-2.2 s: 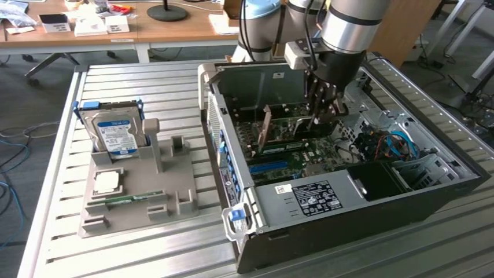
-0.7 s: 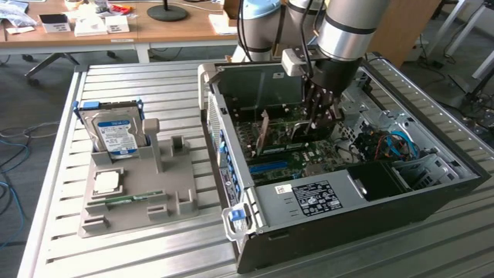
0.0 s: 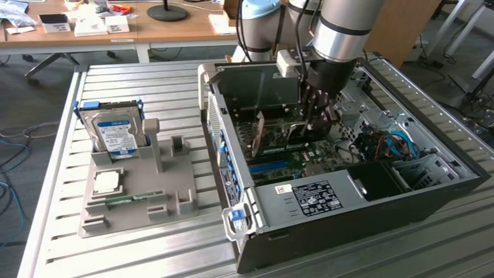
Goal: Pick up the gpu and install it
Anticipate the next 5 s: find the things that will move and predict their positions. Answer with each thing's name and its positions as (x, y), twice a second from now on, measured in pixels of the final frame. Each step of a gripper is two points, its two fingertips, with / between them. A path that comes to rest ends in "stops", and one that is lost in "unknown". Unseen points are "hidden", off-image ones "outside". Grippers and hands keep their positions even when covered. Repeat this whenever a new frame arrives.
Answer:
graphics card: (291, 135) (290, 137) (289, 138) (289, 138) (288, 138) (286, 138) (286, 139) (285, 140) (284, 141) stops
gripper: (304, 128)/(307, 134) (304, 130)/(307, 136) (303, 132)/(306, 138) (303, 133)/(306, 139) (301, 133)/(304, 139) (299, 134)/(302, 140) (299, 134)/(302, 140) (298, 135)/(301, 141) (297, 137)/(300, 143) (294, 138)/(297, 144) (293, 139)/(296, 145)

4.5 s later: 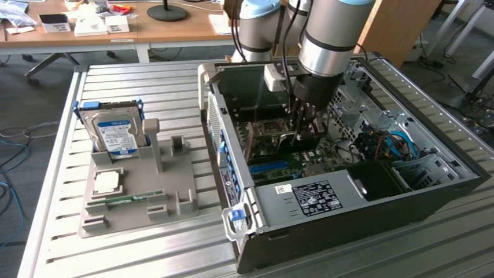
gripper: (294, 138)/(297, 144) (293, 139)/(296, 145) (292, 141)/(295, 147) (292, 141)/(294, 148) (291, 142)/(294, 148) (289, 142)/(292, 149) (289, 143)/(291, 150) stops

